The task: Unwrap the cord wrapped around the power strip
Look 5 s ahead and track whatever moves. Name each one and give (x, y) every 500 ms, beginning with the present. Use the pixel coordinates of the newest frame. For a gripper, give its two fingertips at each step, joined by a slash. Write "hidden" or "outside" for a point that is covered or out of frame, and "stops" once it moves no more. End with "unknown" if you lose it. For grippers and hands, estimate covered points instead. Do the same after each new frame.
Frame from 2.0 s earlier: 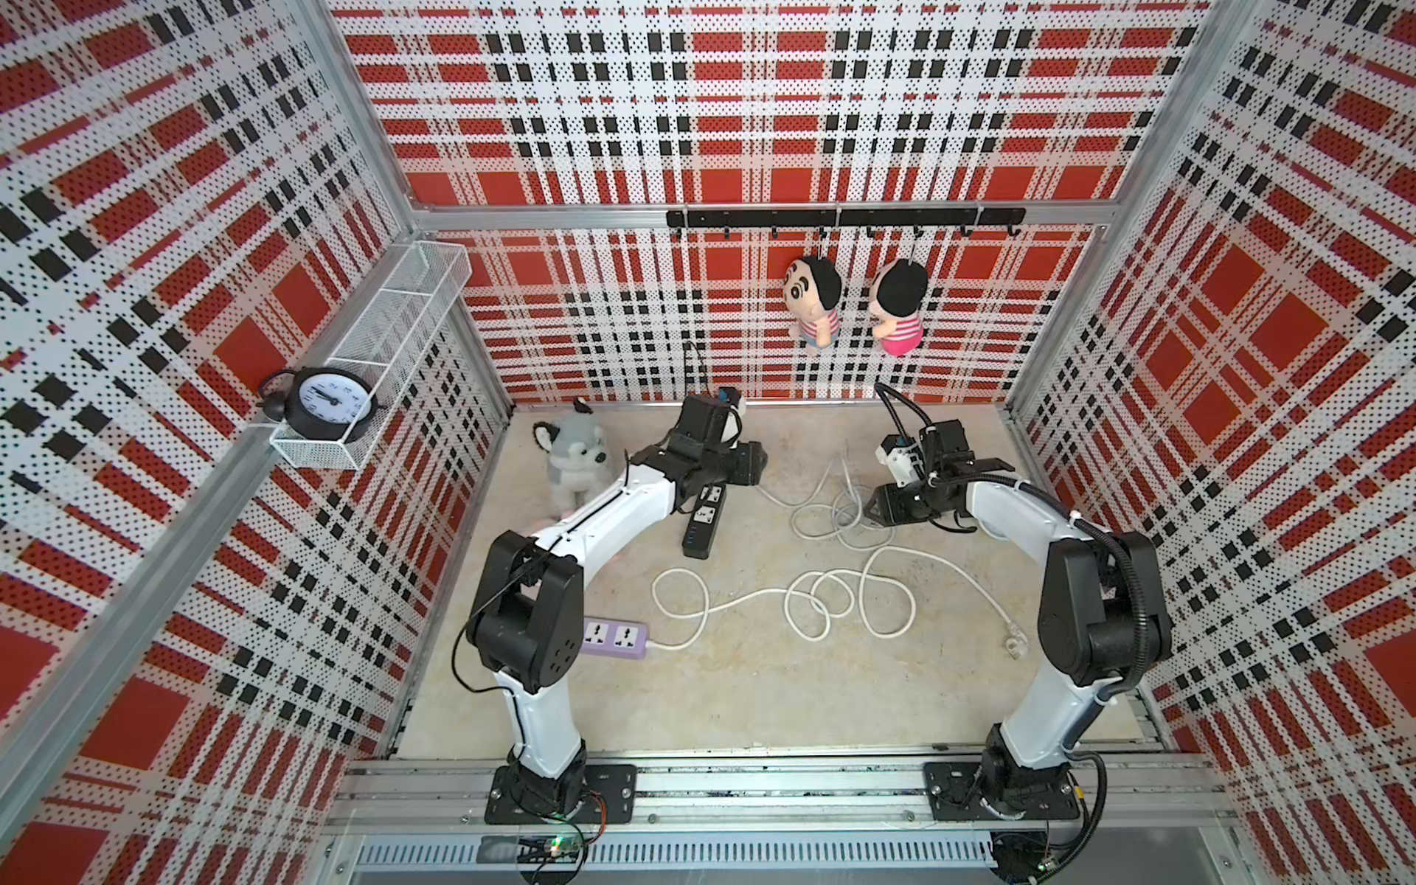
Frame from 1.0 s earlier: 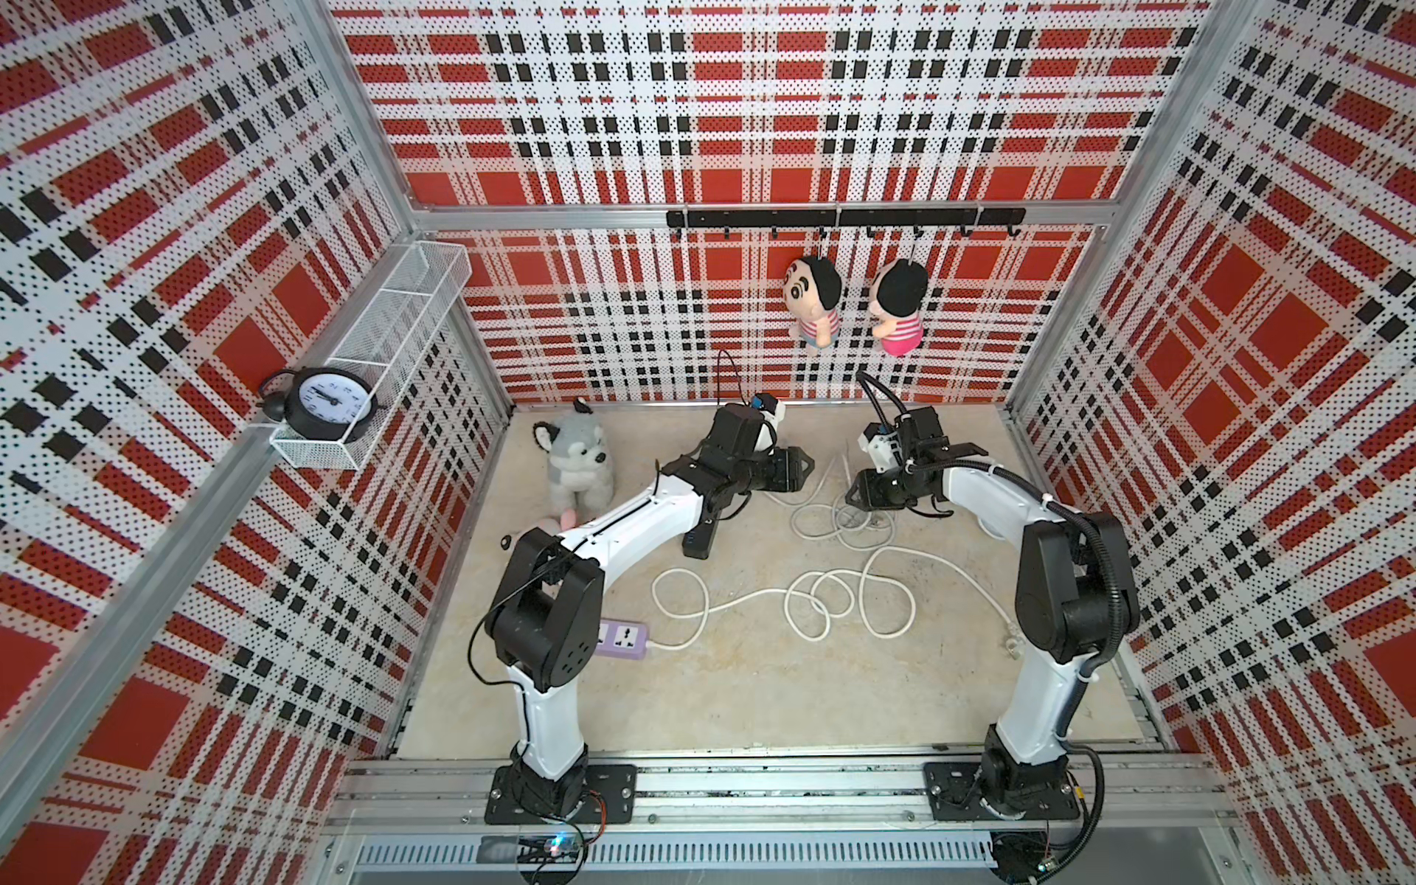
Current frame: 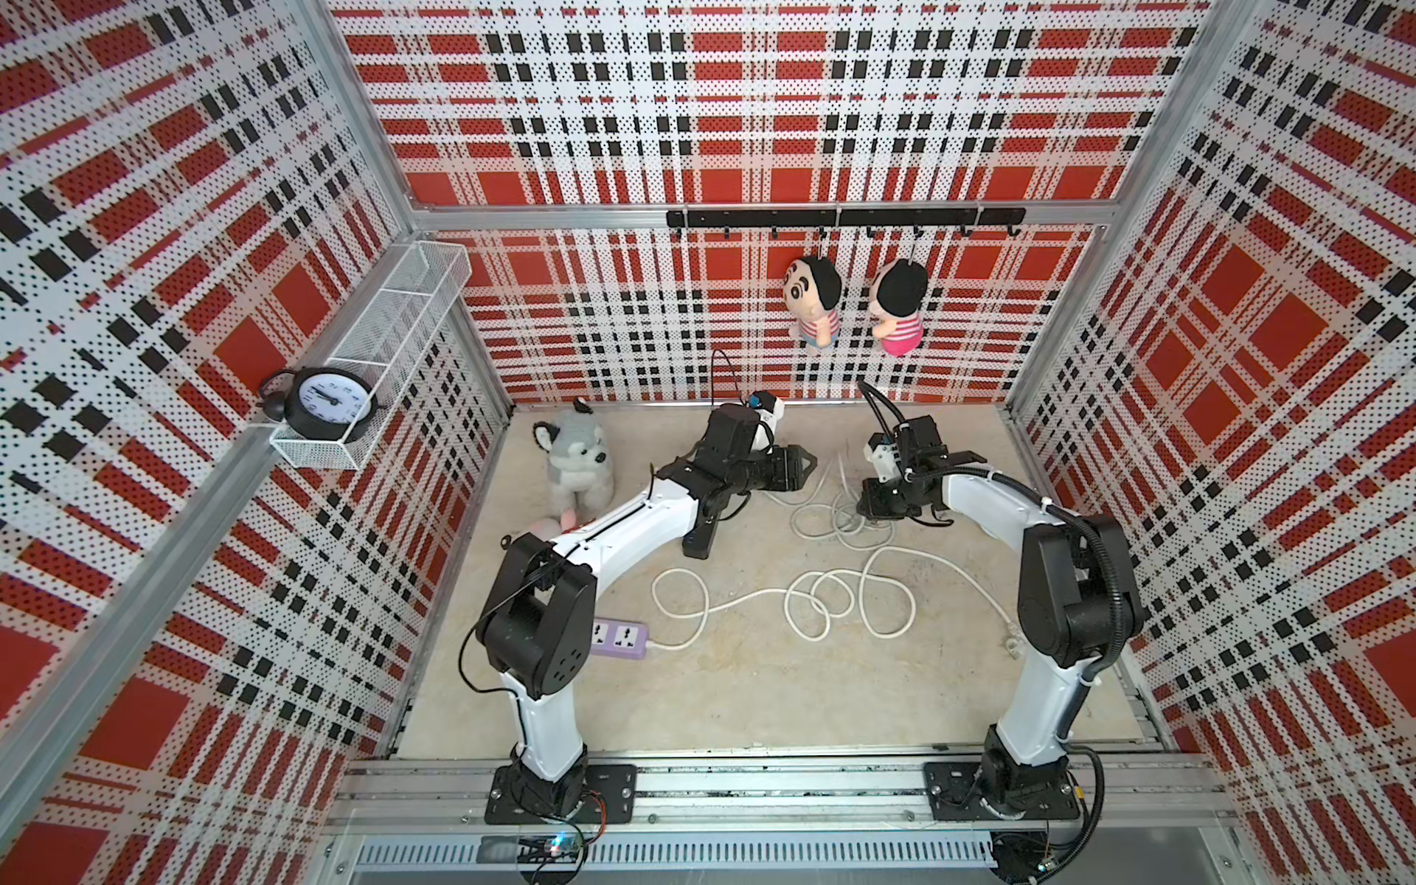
robot's left gripper: (789, 462)/(817, 464) (805, 461)/(835, 461) (809, 459)/(839, 459) (811, 477)/(839, 471) (791, 464)/(818, 463) (800, 477)/(837, 482) (823, 486)/(832, 488) (805, 424)/(806, 423) (711, 449)/(735, 443) (678, 497)/(707, 491) (668, 514)/(704, 507)
robot's right gripper: (857, 509)/(863, 509) (856, 510)/(873, 510) (858, 509)/(860, 509) (852, 466)/(854, 464) (849, 464)/(851, 463) (851, 436)/(853, 435) (838, 435)/(840, 434) (869, 472)/(888, 471) (840, 553)/(847, 553) (820, 527)/(833, 526) (828, 518)/(843, 516)

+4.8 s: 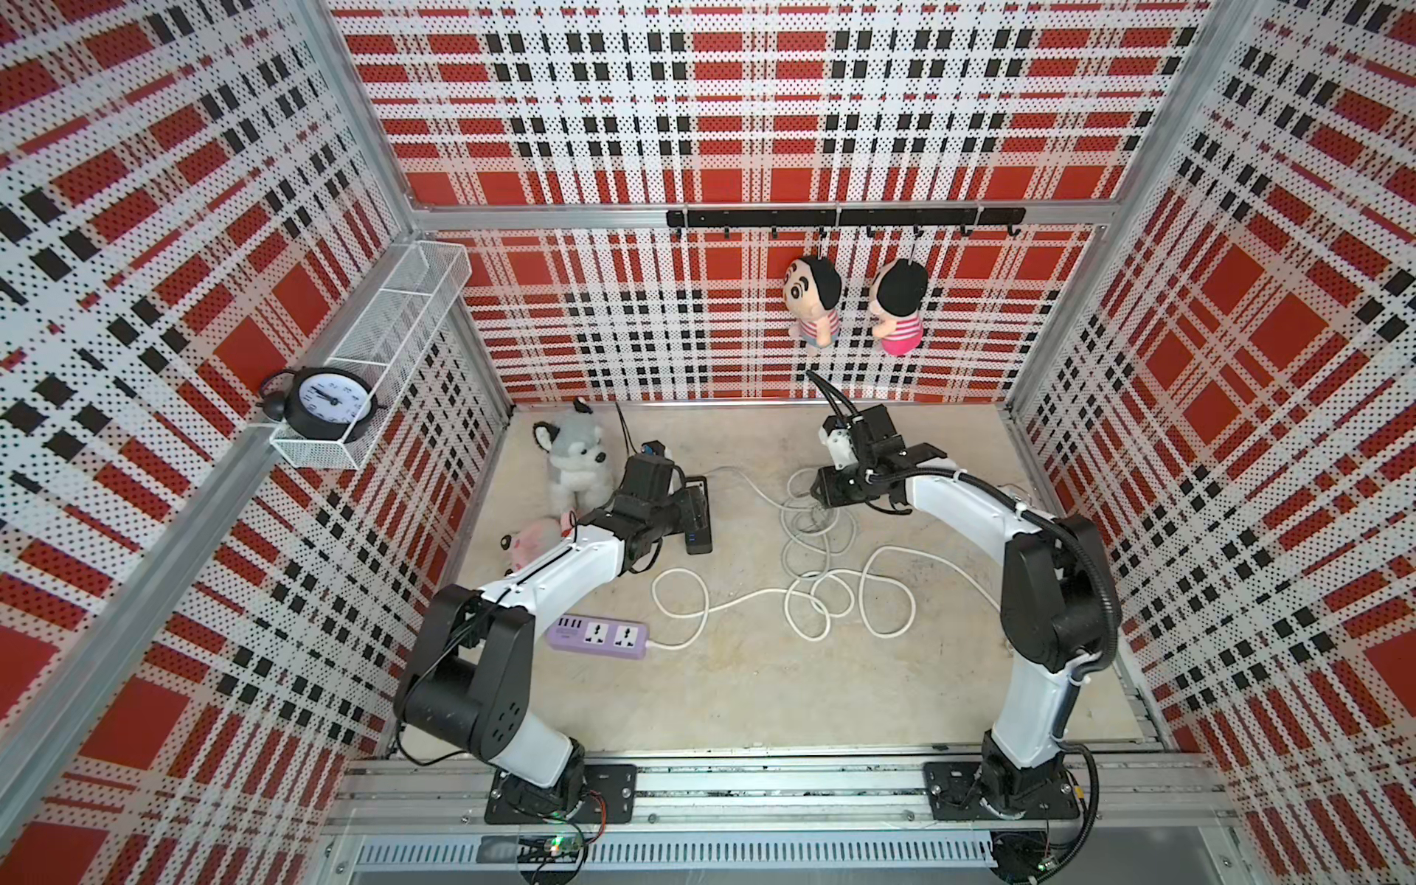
black power strip: (697, 513) (697, 513) (697, 513) (697, 513) (697, 513) (697, 513) (696, 513) (683, 512) (667, 509) stops
light grey power cord: (808, 516) (808, 518) (799, 509) (796, 504) (796, 504) (796, 504) (801, 496) (819, 487) (835, 490) stops
robot's left gripper: (669, 509)/(704, 503) (667, 520)/(706, 514) (670, 524)/(708, 517) (671, 523)/(709, 517) (663, 532)/(712, 526) (669, 531)/(718, 527) (666, 533)/(713, 528) (656, 529)/(700, 523) (627, 550)/(672, 542) (602, 543)/(650, 533) (778, 459)/(825, 464)
robot's right gripper: (812, 493)/(827, 491) (830, 555)/(845, 553) (802, 484)/(808, 483) (818, 499)/(832, 497) (819, 527)/(834, 524) (807, 524)/(823, 520) (842, 499)/(849, 497) (993, 424)/(1002, 425) (1006, 400)/(1015, 400) (1012, 397)/(1020, 397) (973, 395)/(980, 396)

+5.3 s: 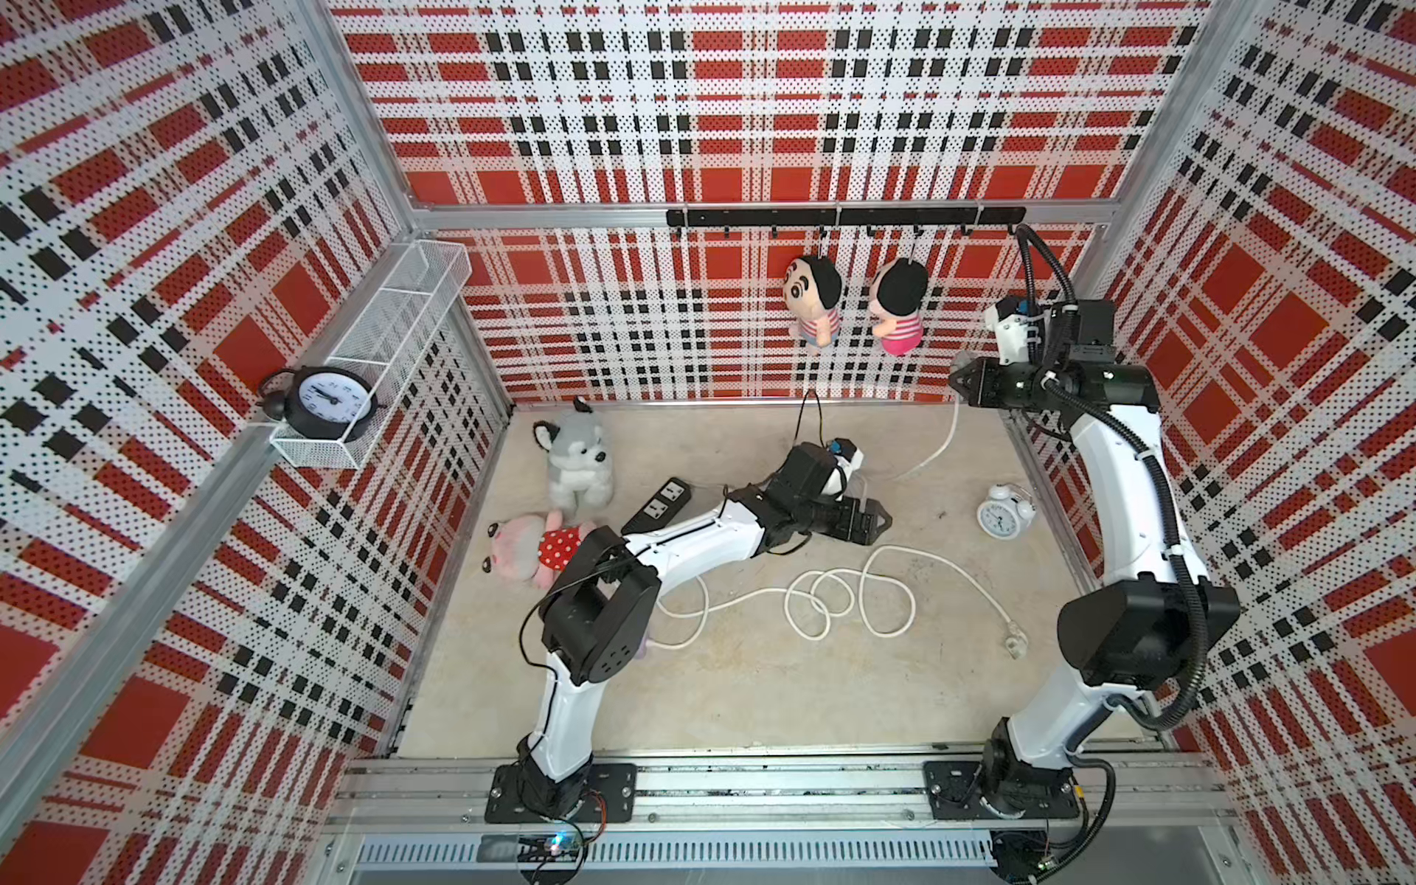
light grey power cord: (834, 489) (831, 489) (824, 490) (822, 500) (824, 514) (825, 517) (822, 510) (814, 513) stops
robot's left gripper: (845, 510)/(889, 522) (841, 514)/(866, 519) (835, 502)/(838, 503) (822, 486)/(825, 486) (828, 498)/(830, 499) (844, 518)/(847, 520) (807, 502)/(838, 524) (786, 449)/(807, 455) (798, 449)/(825, 451) (809, 458)/(820, 458) (791, 448)/(805, 448)
robot's right gripper: (953, 381)/(960, 381) (932, 384)/(939, 385) (926, 411)/(932, 411) (876, 477)/(881, 477) (847, 509)/(850, 507) (831, 505)/(834, 504) (833, 470)/(836, 468) (813, 483)/(817, 479) (805, 485)/(809, 480) (805, 485)/(809, 479) (835, 475)/(855, 455)

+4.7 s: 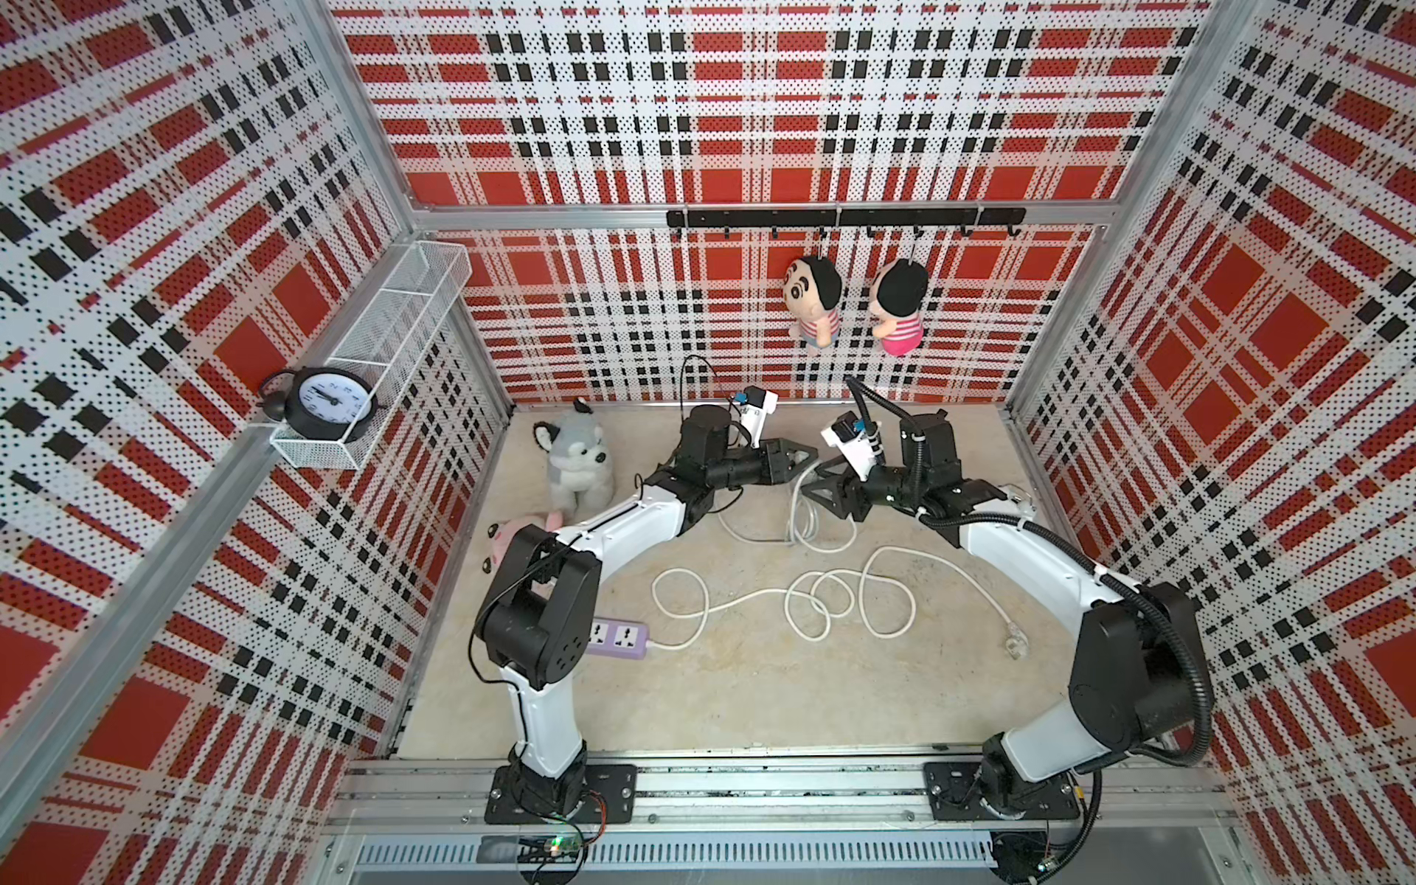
light grey power cord: (812, 511) (801, 504) (790, 504) (792, 513) (798, 500) (808, 479) (819, 473) (819, 468) (815, 470) (796, 496) (796, 518)
robot's left gripper: (805, 455)/(816, 454) (796, 427)/(814, 428) (793, 409)/(813, 411) (800, 402)/(821, 405) (691, 440)/(740, 437) (707, 533)/(746, 528) (743, 518)/(746, 517) (683, 451)/(686, 450) (668, 431)/(671, 429) (689, 443)/(708, 432) (702, 441)/(745, 430)
robot's right gripper: (803, 489)/(816, 471) (838, 468)/(855, 454) (816, 450)/(832, 435) (800, 445)/(801, 444) (864, 335)/(866, 334) (926, 300)/(929, 300) (967, 332)/(970, 332) (1024, 389)/(1027, 389) (1001, 395)/(1005, 395) (943, 439)/(946, 439) (938, 445)/(947, 443)

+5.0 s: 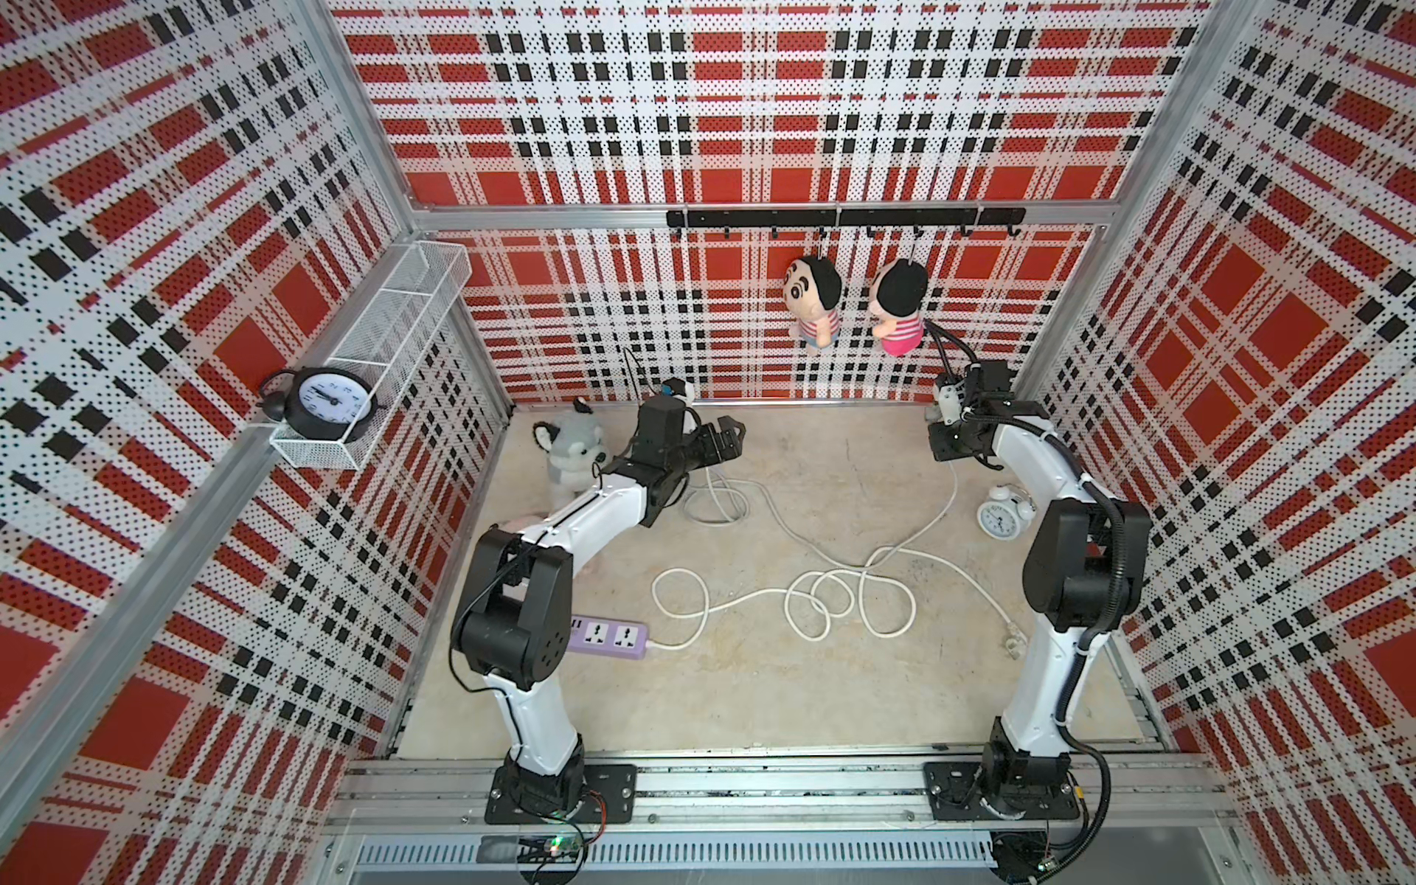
black power strip: (657, 493) (657, 493) (657, 491) (657, 491) (657, 491) (657, 491) (663, 490) (665, 490) (664, 492) (664, 499) (607, 528)
light grey power cord: (796, 518) (796, 516) (792, 516) (792, 516) (792, 516) (792, 516) (802, 504) (817, 495) (831, 491) (835, 487) (803, 477)
robot's left gripper: (702, 441)/(745, 430) (657, 451)/(686, 444) (629, 481)/(653, 473) (638, 486)/(672, 475) (662, 511)/(702, 499) (687, 519)/(696, 516) (685, 510)/(687, 509) (659, 505)/(680, 498) (719, 511)/(760, 495) (728, 497)/(731, 496) (614, 501)/(617, 499)
robot's right gripper: (938, 445)/(946, 443) (899, 426)/(918, 423) (774, 486)/(783, 483) (761, 490)/(778, 482) (761, 503)/(775, 496) (769, 497)/(771, 496) (807, 477)/(810, 476) (849, 441)/(851, 440) (844, 454)/(846, 453) (856, 445)/(859, 444) (922, 413)/(925, 412)

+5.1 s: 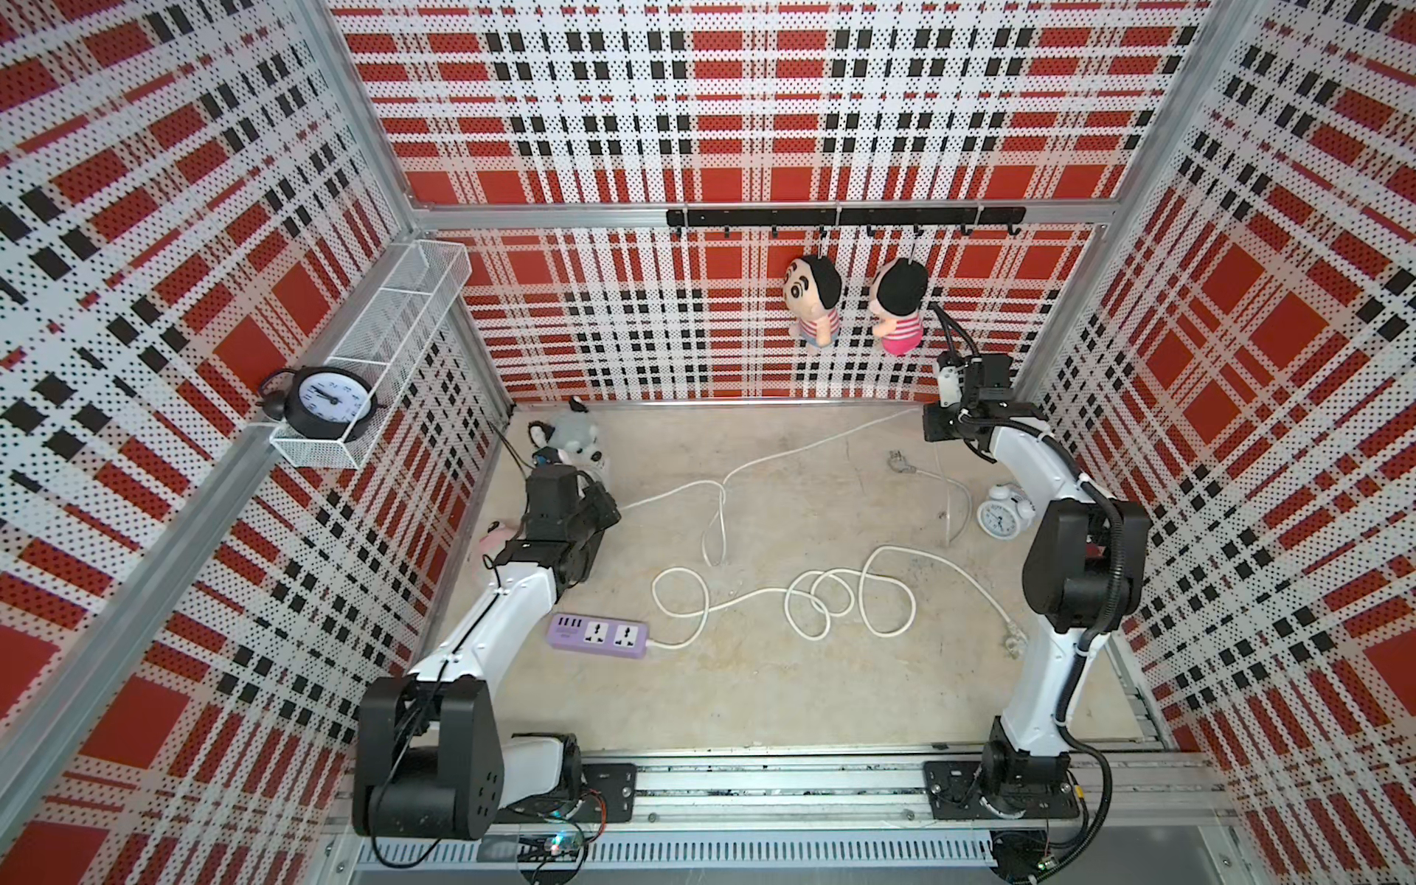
black power strip: (588, 538) (605, 530) (623, 518) (661, 497) (696, 479) (692, 475) (693, 473) (698, 473) (706, 468) (702, 447) (699, 427)
light grey power cord: (792, 473) (797, 489) (806, 503) (811, 511) (811, 515) (806, 514) (803, 514) (803, 516) (799, 524) (808, 512) (816, 500)
robot's left gripper: (599, 500)/(602, 498) (622, 504)/(625, 502) (642, 474)/(646, 472) (662, 450)/(665, 449) (680, 443)/(683, 442) (687, 441)/(691, 441) (697, 431)/(701, 431) (701, 425)/(704, 424) (710, 423)/(714, 423) (711, 407)/(714, 406) (706, 377)/(709, 376)
robot's right gripper: (933, 419)/(937, 418) (917, 431)/(920, 430) (847, 447)/(874, 438) (760, 488)/(778, 480) (717, 498)/(736, 499) (704, 503)/(717, 506) (698, 496)/(712, 500) (703, 510)/(717, 512) (702, 517)/(714, 518) (742, 504)/(754, 506) (786, 481)/(806, 471)

